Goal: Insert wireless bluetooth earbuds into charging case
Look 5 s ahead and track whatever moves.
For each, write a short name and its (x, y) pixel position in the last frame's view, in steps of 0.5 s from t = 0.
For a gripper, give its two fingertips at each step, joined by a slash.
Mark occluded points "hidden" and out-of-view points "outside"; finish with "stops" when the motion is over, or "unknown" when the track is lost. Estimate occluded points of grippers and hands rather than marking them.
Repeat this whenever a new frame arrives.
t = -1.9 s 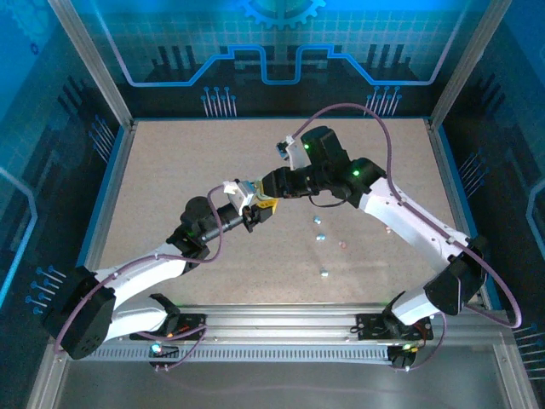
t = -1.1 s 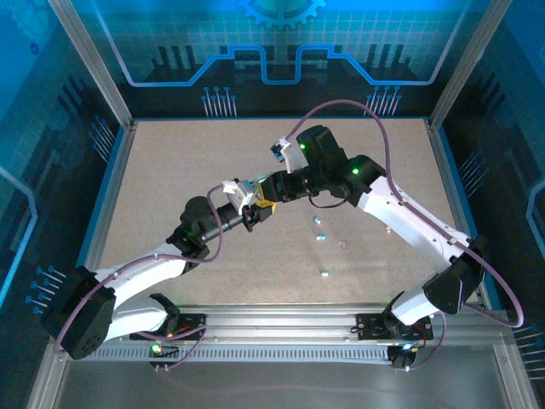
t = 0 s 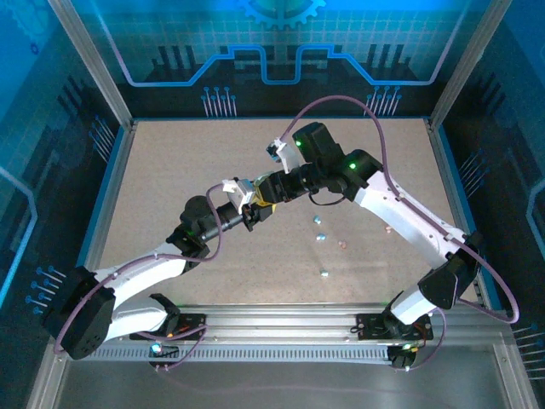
robot's right gripper: (260, 193)/(268, 190) (263, 193)/(272, 186) (277, 208)/(280, 193) (272, 205)/(273, 190) (270, 201)/(270, 190) (268, 200)/(269, 193) (267, 196)/(268, 191) (263, 190)/(266, 186) stops

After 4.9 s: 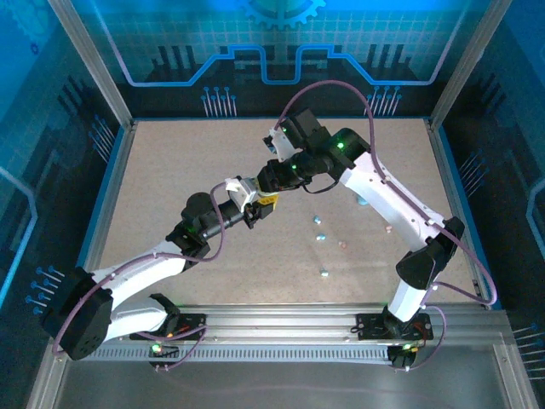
mint green charging case: (267, 182) (267, 182) (267, 182) (266, 182) (263, 180) (255, 183) stops
mint green earbud: (324, 273) (324, 273) (324, 273) (324, 273) (324, 273) (324, 273) hidden (324, 273) (319, 271) (313, 268) (312, 268)
robot's left gripper: (268, 181)/(276, 191) (268, 181)/(276, 191) (268, 181)/(276, 191) (267, 180)/(276, 190) (266, 179)/(275, 188) (256, 181)/(265, 191) stops
robot's right gripper: (261, 186)/(268, 186) (262, 186)/(268, 186) (262, 186)/(269, 186) (261, 187)/(269, 188) (309, 187)/(319, 186) (330, 258)/(341, 261) (320, 272)/(337, 277) (315, 271)/(328, 277) (311, 263)/(322, 268) (307, 262)/(320, 266) (304, 263)/(317, 268)

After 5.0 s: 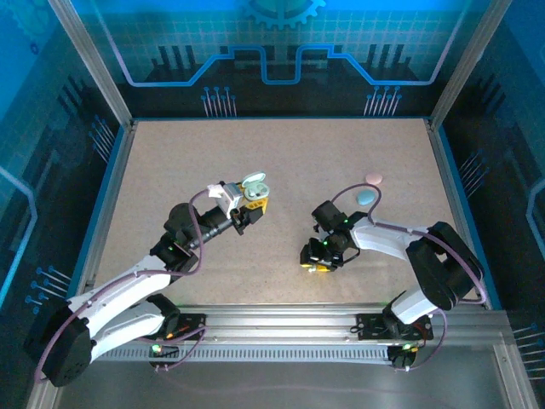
mint green earbud: (312, 268) (306, 269) (301, 266) (299, 267) (297, 266) (299, 266) (299, 266) (299, 266) (299, 266) (300, 265) hidden
robot's left gripper: (256, 185)/(265, 194) (256, 185)/(265, 195) (256, 184)/(264, 194) (253, 184)/(262, 193) (252, 184)/(261, 194) (252, 184)/(262, 194) (252, 184)/(262, 194) (252, 184)/(262, 194) (252, 184)/(262, 194) (252, 184)/(262, 194) (265, 195)/(273, 205)
robot's right gripper: (304, 263)/(317, 268) (300, 265)/(311, 268) (293, 260)/(305, 262) (292, 261)/(303, 263) (290, 261)/(300, 261) (292, 261)/(301, 261) (293, 263)/(302, 262) (293, 264)/(302, 262) (294, 263)/(302, 262) (295, 258)/(300, 257) (291, 195)/(296, 195)

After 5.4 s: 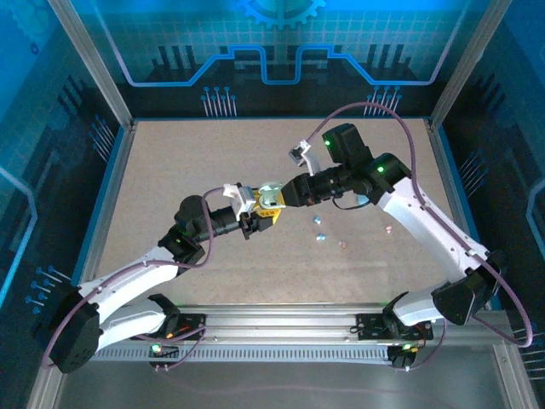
robot's right gripper: (279, 199)/(283, 199) (277, 198)/(281, 197) (276, 198)/(280, 197) (276, 196)/(280, 195) (275, 195)/(280, 193) (273, 197)/(281, 193) (277, 196)/(285, 192) (278, 196)/(284, 193) (280, 196)/(285, 194) (288, 177)/(299, 176) (272, 180)/(284, 181)

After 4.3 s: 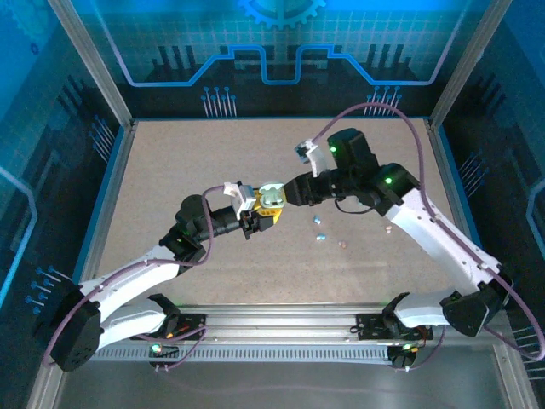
mint green charging case: (272, 195) (271, 196) (271, 197) (270, 198) (277, 190) (280, 187) (276, 190) stops
blue charging case: hidden hidden (365, 197) (365, 197) hidden hidden (365, 197) (365, 197) (365, 197) (361, 197) (353, 198)
robot's left gripper: (275, 194)/(281, 205) (275, 194)/(281, 205) (275, 193)/(281, 204) (275, 190)/(281, 202) (269, 186)/(282, 207) (236, 180)/(263, 200) (229, 184)/(258, 195) (229, 184)/(258, 196) (231, 185)/(260, 197) stops
robot's right gripper: (283, 191)/(291, 189) (273, 171)/(286, 172) (276, 195)/(287, 197) (274, 197)/(277, 200) (280, 192)/(283, 195) (287, 196)/(291, 199) (279, 188)/(283, 192) (285, 187)/(297, 192) (368, 173)/(380, 181) (363, 188)/(375, 195) (353, 192)/(364, 199)

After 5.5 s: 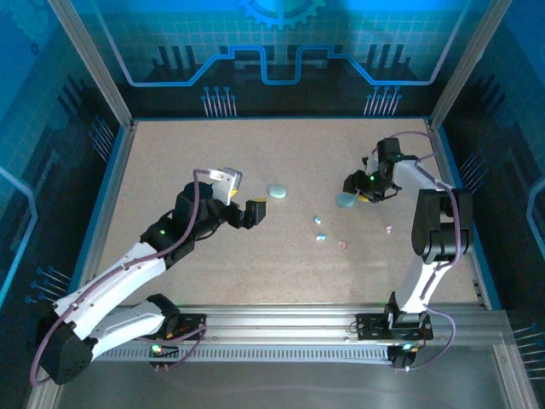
blue charging case: (346, 199) (341, 202) (338, 204) (337, 205) (337, 204) (337, 204) (303, 186) (298, 188) (295, 188) (294, 183) (296, 181)
robot's left gripper: (235, 187)/(263, 199) (236, 186)/(263, 198) (237, 187)/(265, 200) (237, 187)/(265, 200) (237, 187)/(265, 200) (237, 188)/(265, 199) (264, 175)/(282, 178) (283, 180)/(295, 183) (290, 182)/(293, 183) (288, 178)/(291, 176) (290, 176)/(292, 174)
robot's right gripper: (347, 191)/(359, 197) (340, 192)/(351, 197) (336, 202)/(347, 209) (331, 206)/(349, 204) (330, 208)/(345, 204) (329, 204)/(339, 201) (302, 192)/(309, 182) (294, 194)/(301, 183) (291, 193)/(298, 182) (298, 194)/(312, 174) (298, 191)/(306, 176)

